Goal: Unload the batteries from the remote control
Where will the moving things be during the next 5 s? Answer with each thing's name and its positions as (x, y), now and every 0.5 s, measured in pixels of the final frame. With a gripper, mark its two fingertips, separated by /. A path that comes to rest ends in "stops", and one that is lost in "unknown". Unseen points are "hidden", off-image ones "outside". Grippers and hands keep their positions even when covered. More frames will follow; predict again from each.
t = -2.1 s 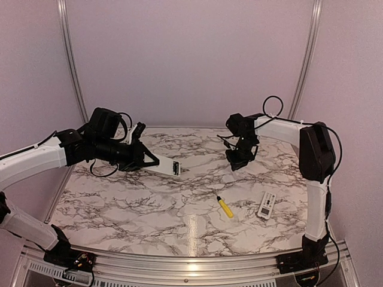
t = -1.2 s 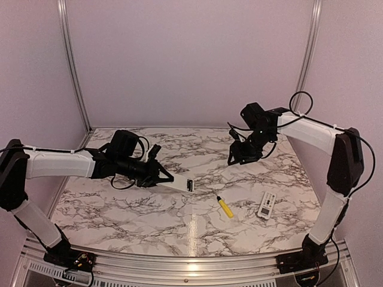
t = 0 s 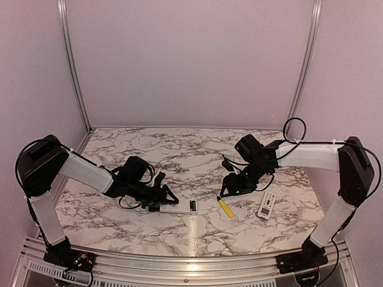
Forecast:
yellow-handled screwdriver: (223, 204) (223, 204) (223, 204) (223, 204) (223, 204) (222, 204) (217, 191) (207, 177) (197, 161) (195, 144) (195, 137)
robot's left gripper: (168, 207)/(178, 202) (163, 204)/(179, 197) (153, 203)/(171, 199) (148, 199)/(168, 196) (147, 194)/(166, 190) (146, 189)/(165, 185) (137, 179)/(156, 176) (143, 152)/(157, 149) (159, 138)/(161, 135) (169, 133)/(169, 127) (175, 136)/(177, 129)
robot's right gripper: (221, 196)/(233, 194) (221, 202)/(232, 200) (222, 210)/(232, 206) (223, 214)/(230, 211) (223, 213)/(229, 210) (224, 210)/(227, 209) (224, 204)/(226, 203) (211, 183)/(213, 181) (205, 171)/(206, 170) (206, 153)/(207, 152) (203, 148)/(205, 146)

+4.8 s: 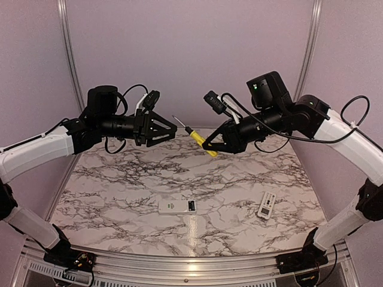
yellow-handled screwdriver: (195, 136) (196, 139) (196, 140) (196, 139) (199, 121) (200, 98) (200, 92) stops
robot's left gripper: (174, 136)/(176, 129) (178, 131)/(180, 125) (182, 131)/(182, 128) (183, 128)/(183, 127) (183, 114)/(183, 113) (182, 88)/(182, 88) (181, 83)/(181, 83) (183, 85)/(183, 85) stops
robot's right gripper: (204, 146)/(205, 145) (204, 150)/(205, 148) (204, 150)/(205, 148) (197, 156)/(208, 148) (201, 120)/(212, 127) (210, 93)/(211, 113) (214, 82)/(211, 102) (205, 83)/(204, 95) (200, 87)/(199, 94) (199, 89)/(199, 95) (199, 90)/(199, 94)

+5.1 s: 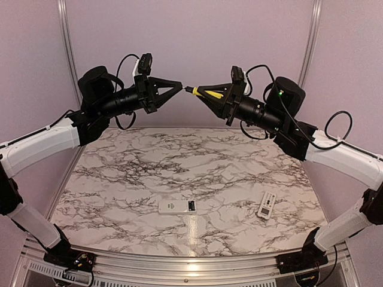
white remote with open battery compartment: (177, 207) (177, 207) (177, 207) (177, 207) (177, 207) (177, 207) (177, 207) (177, 207) (180, 208) (187, 219) (191, 225)
yellow-handled screwdriver: (200, 91) (204, 106) (210, 120) (219, 135) (226, 147) (228, 152) (229, 154) (229, 155) (230, 156) (231, 158) (233, 158)
small black battery: (190, 206) (190, 206) (190, 206) (190, 206) (190, 206) (190, 206) (190, 206) (190, 206) (193, 207) (200, 218) (205, 224)
robot's left gripper: (181, 86)/(181, 86) (173, 111)/(178, 101) (133, 136)/(152, 138) (131, 166)/(146, 182) (142, 173)/(151, 194) (149, 185)/(153, 207) (163, 193)/(166, 214) (171, 198)/(172, 218) (176, 202)/(177, 214) (188, 218)/(187, 231) (186, 214)/(186, 236)
robot's right gripper: (199, 89)/(199, 92) (203, 100)/(203, 103) (214, 121)/(216, 123) (221, 137)/(223, 138) (225, 148)/(227, 148) (227, 151)/(230, 152) (228, 153)/(230, 153) (228, 154)/(231, 154) (228, 155)/(231, 156) (231, 157)/(233, 158) (232, 157)/(234, 158)

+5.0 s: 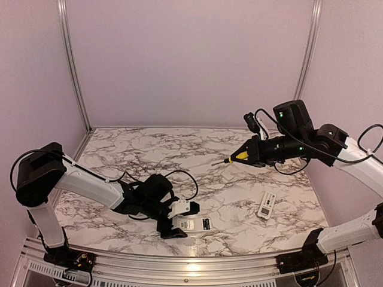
white remote with open battery compartment: (191, 225) (191, 225) (191, 225) (191, 225) (191, 225) (191, 224) (191, 224) (191, 224) (188, 220) (185, 205) (176, 201)
yellow-handled screwdriver: (233, 158) (233, 158) (232, 162) (230, 166) (229, 166) (227, 166) (228, 165) (228, 164) (230, 167) (220, 166) (211, 176)
small black battery: (205, 224) (205, 224) (205, 224) (205, 224) (205, 224) (204, 222) (204, 222) (205, 222) (202, 218) (198, 203) (191, 199)
robot's left gripper: (186, 214)/(186, 236) (180, 184)/(188, 208) (166, 180)/(177, 202) (170, 204)/(173, 226) (180, 209)/(180, 231) (184, 216)/(183, 237) (184, 215)/(187, 234) (187, 218)/(189, 232) (184, 214)/(186, 229) (179, 197)/(181, 214) (170, 194)/(172, 212)
robot's right gripper: (232, 157)/(234, 158) (232, 157)/(235, 158) (231, 161)/(233, 162) (229, 164)/(232, 165) (227, 165)/(230, 165) (225, 165)/(227, 166) (225, 166)/(227, 166) (226, 164)/(228, 164) (229, 167)/(231, 167) (219, 166)/(221, 165) (209, 179)/(211, 177)

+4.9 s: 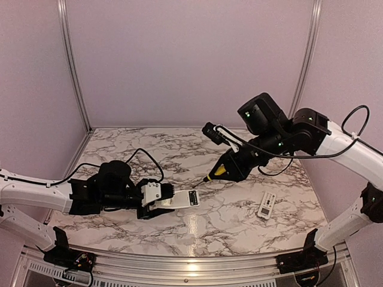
white remote with open battery compartment: (177, 200) (174, 204) (174, 206) (175, 208) (175, 208) (175, 210) stops
yellow-handled screwdriver: (212, 175) (208, 180) (205, 183) (204, 185) (203, 186) (201, 190) (201, 191) (202, 192) (202, 193) stops
small black battery: (191, 198) (188, 202) (189, 204) (189, 206) (190, 207) (190, 209) (189, 211) stops
robot's left gripper: (171, 192)/(173, 210) (168, 195)/(170, 213) (169, 197)/(170, 215) (170, 199)/(171, 217) (170, 200)/(171, 218) (171, 201)/(171, 219) stops
robot's right gripper: (210, 176)/(212, 174) (206, 181)/(208, 179) (202, 186)/(204, 183) (202, 187)/(204, 185) (201, 188)/(203, 186) (198, 194)/(199, 191) (201, 192)/(202, 189) (202, 196)/(203, 192) (201, 197)/(201, 194) stops

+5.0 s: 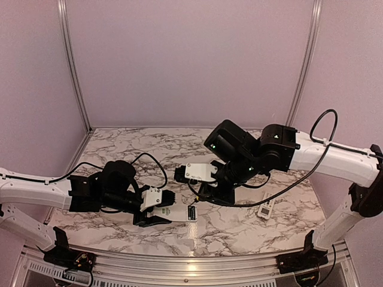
white remote with open battery compartment: (175, 212) (174, 212) (168, 208) (164, 206) (162, 204) (161, 203) (160, 201) (160, 200) (161, 200) (163, 200) (163, 192)
yellow-handled screwdriver: (200, 196) (199, 196) (194, 193) (190, 190) (187, 188) (185, 187) (185, 185) (185, 183) (187, 183) (189, 185) (194, 196)
small black battery: (190, 213) (189, 212) (184, 209) (180, 207) (178, 205) (176, 203) (175, 202) (175, 200) (176, 200) (178, 202) (186, 207)
robot's left gripper: (171, 203)/(170, 221) (170, 202)/(169, 220) (166, 200)/(166, 218) (162, 196)/(161, 214) (160, 195)/(160, 212) (159, 194)/(159, 211) (158, 193)/(158, 210) (158, 190)/(158, 207) (160, 190)/(159, 206) (161, 191)/(161, 207) (162, 184)/(163, 200)
robot's right gripper: (200, 200)/(200, 196) (199, 200)/(199, 196) (194, 198)/(194, 194) (189, 193)/(189, 190) (187, 191)/(187, 188) (186, 190)/(186, 187) (185, 190)/(185, 187) (185, 186)/(185, 183) (186, 185)/(187, 182) (188, 187)/(189, 184) (195, 197)/(195, 194)

